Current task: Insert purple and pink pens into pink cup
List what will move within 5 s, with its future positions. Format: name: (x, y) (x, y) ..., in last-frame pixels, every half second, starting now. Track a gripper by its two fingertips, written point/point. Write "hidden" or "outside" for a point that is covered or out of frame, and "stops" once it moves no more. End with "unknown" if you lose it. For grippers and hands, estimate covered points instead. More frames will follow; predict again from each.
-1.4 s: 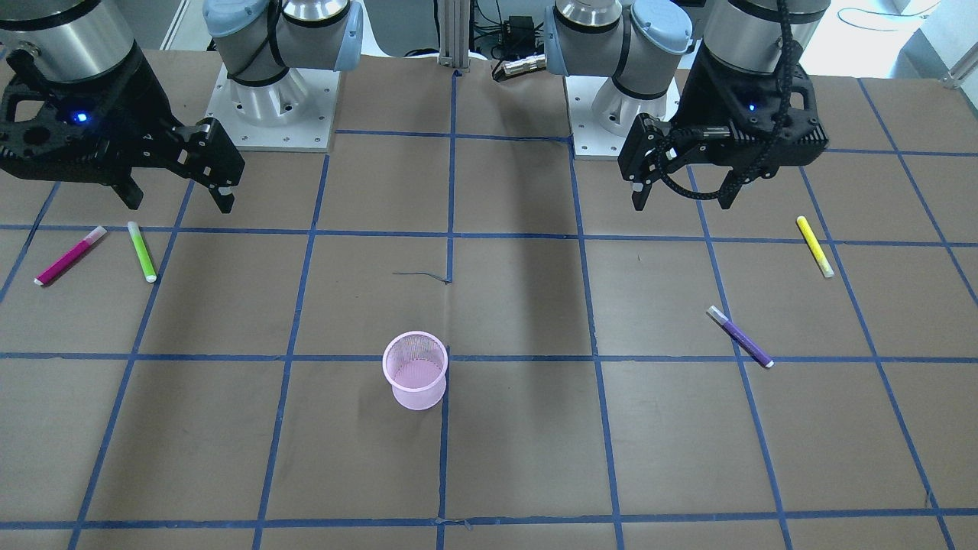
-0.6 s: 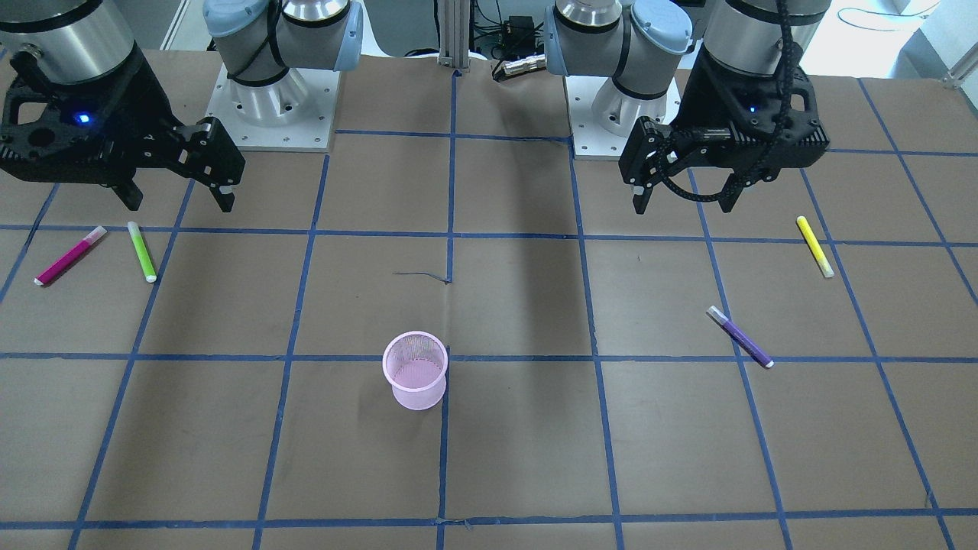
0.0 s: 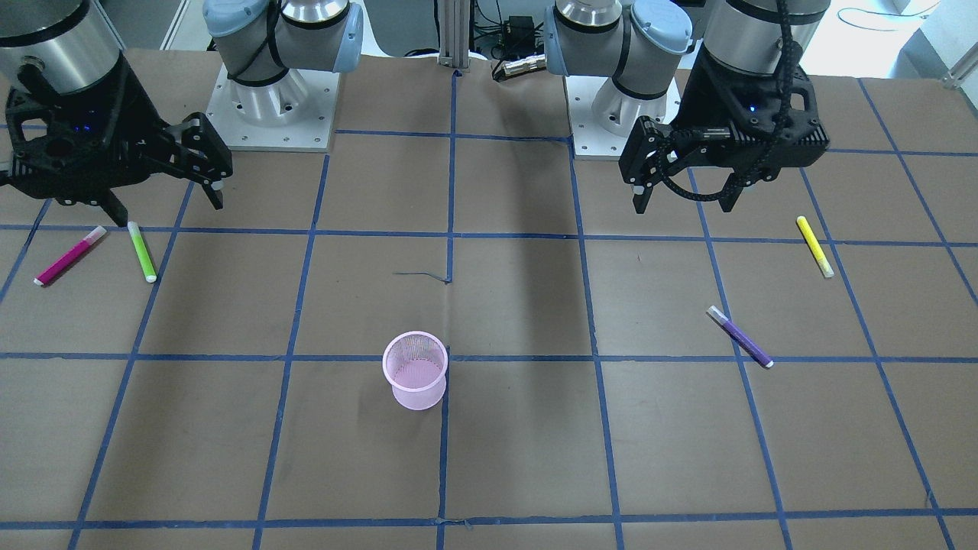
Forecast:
pink pen: (70, 255) (70, 255) (70, 255) (70, 255) (70, 255) (70, 255) (70, 255) (69, 255) (60, 252) (51, 249) (70, 244)
robot's left gripper: (718, 208)/(640, 209) (718, 208)/(640, 209) (718, 208)/(640, 209) (717, 208)/(640, 209) (726, 202)/(648, 205) (753, 215)/(681, 223) (765, 282)/(713, 299) (774, 319)/(739, 349) (773, 329)/(749, 365) (762, 339)/(743, 372) (756, 346)/(743, 368)
robot's right gripper: (192, 201)/(103, 223) (46, 174)/outside outside outside (8, 241)/(18, 272) (40, 248)/(52, 276) (50, 254)/(60, 281) (51, 257)/(60, 282) (57, 267)/(60, 274) (48, 263)/(51, 269) outside

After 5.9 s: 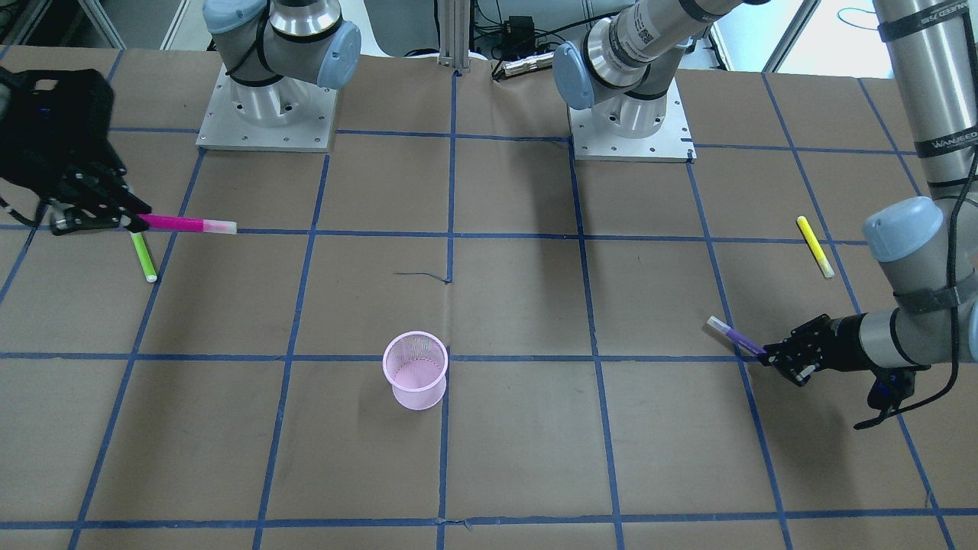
pink pen: (183, 225) (260, 265) (336, 305) (397, 337) (412, 347) (426, 356) (420, 357) stops
purple pen: (740, 339) (738, 335) (737, 331) (734, 327) (724, 322) (711, 317) (653, 331) (596, 343) (551, 341) (512, 344) (473, 346)
robot's left gripper: (762, 352)/(758, 359) (776, 350)/(771, 357) (774, 348)/(768, 354) (763, 345)/(757, 352) (740, 339)/(733, 345) (738, 329)/(730, 335) (700, 334)/(692, 339) (620, 351)/(611, 357) (538, 351)/(527, 357) (485, 357)/(473, 361) (463, 358)/(451, 362)
robot's right gripper: (143, 215)/(142, 227) (276, 250)/(273, 262) (353, 285)/(350, 296) (368, 323)/(364, 335) (372, 334)/(368, 345) (376, 315)/(364, 353) (359, 298)/(334, 359) (252, 246)/(193, 304) (238, 185)/(152, 213) (270, 192)/(184, 203) (272, 201)/(187, 203)

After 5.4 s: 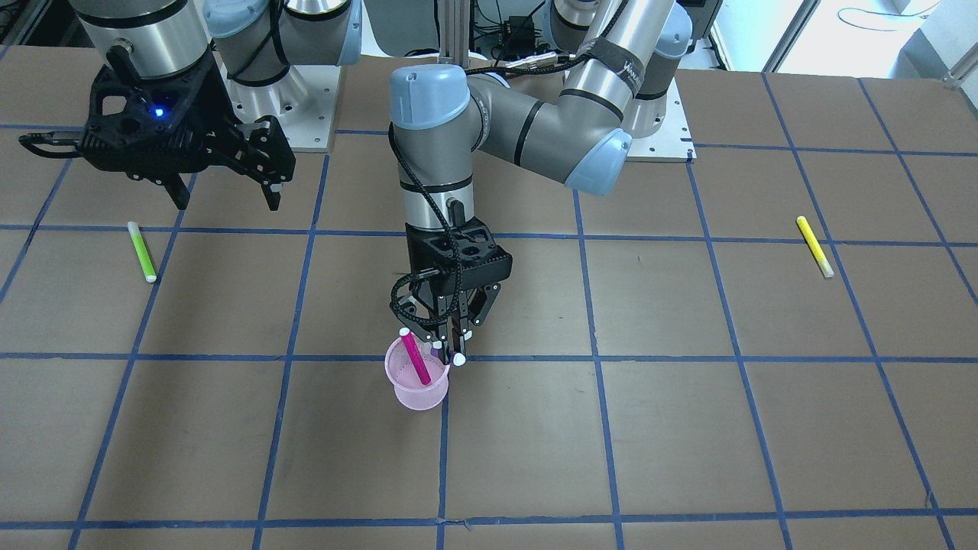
purple pen: (445, 348) (438, 357) (431, 366) (423, 374) stops
robot's left gripper: (457, 357)/(445, 361) (452, 367)/(441, 370) (463, 366)/(427, 377) (517, 364)/(451, 382) (668, 345)/(598, 355) (740, 242)/(669, 247) (702, 194)/(624, 198) (743, 192)/(670, 195) (746, 194)/(671, 197) (736, 197)/(660, 198) (736, 196)/(660, 197)
robot's right gripper: (273, 205)/(189, 204) (271, 219)/(188, 216) (273, 227)/(190, 224) stops

